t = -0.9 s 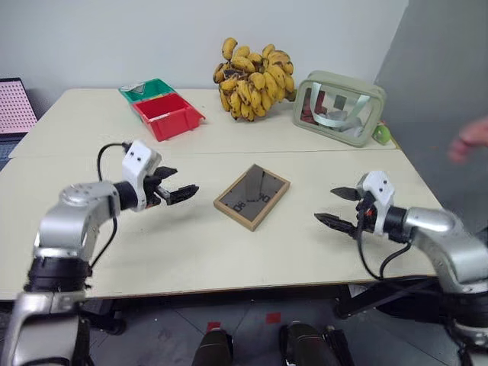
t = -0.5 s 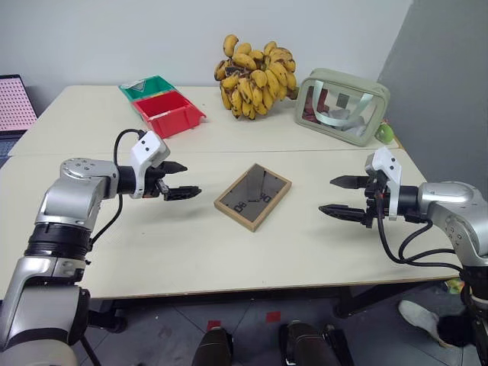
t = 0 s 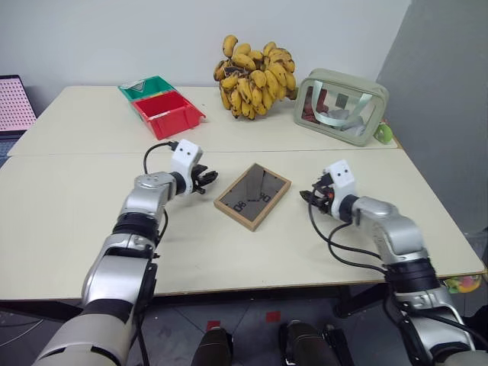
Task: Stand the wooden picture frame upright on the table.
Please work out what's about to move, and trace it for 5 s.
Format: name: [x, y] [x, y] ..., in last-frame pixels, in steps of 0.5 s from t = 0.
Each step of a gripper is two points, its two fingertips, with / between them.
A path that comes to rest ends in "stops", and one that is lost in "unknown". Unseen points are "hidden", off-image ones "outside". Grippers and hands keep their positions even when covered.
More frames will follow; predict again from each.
wooden picture frame: [252, 197] [256, 201] [260, 211] [259, 219] [246, 224] [244, 207] [250, 173] [248, 166] [248, 176] [259, 181] [269, 187]
left gripper: [208, 167]/[218, 174] [233, 194]/[233, 197] [231, 219]/[230, 222] [235, 237]/[232, 240] [257, 228]/[254, 234] [253, 222]/[251, 228] [260, 196]/[257, 200] [257, 191]/[255, 196] [256, 200]/[254, 204] [265, 201]/[263, 205] [274, 205]/[271, 210]
right gripper: [302, 191]/[299, 193] [284, 186]/[283, 188] [295, 197]/[293, 199] [296, 205]/[294, 208] [276, 215]/[274, 217] [298, 194]/[296, 196] [279, 151]/[271, 162] [256, 145]/[240, 170] [297, 147]/[283, 179] [293, 148]/[287, 181] [282, 160]/[284, 179]

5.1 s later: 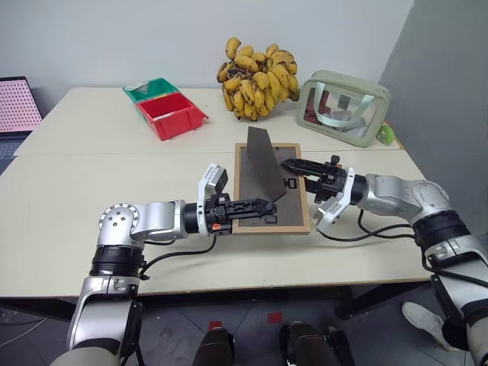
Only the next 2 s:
wooden picture frame: [271, 188] [284, 187] [257, 162] [244, 172] [245, 171]
left gripper: [276, 207]/[273, 211] [236, 179]/[234, 191] [199, 189]/[223, 195] [185, 182]/[214, 193] [185, 183]/[213, 194]
right gripper: [281, 162]/[284, 178] [295, 165]/[295, 180] [266, 174]/[261, 184] [257, 191]/[250, 201] [266, 195]/[256, 210]

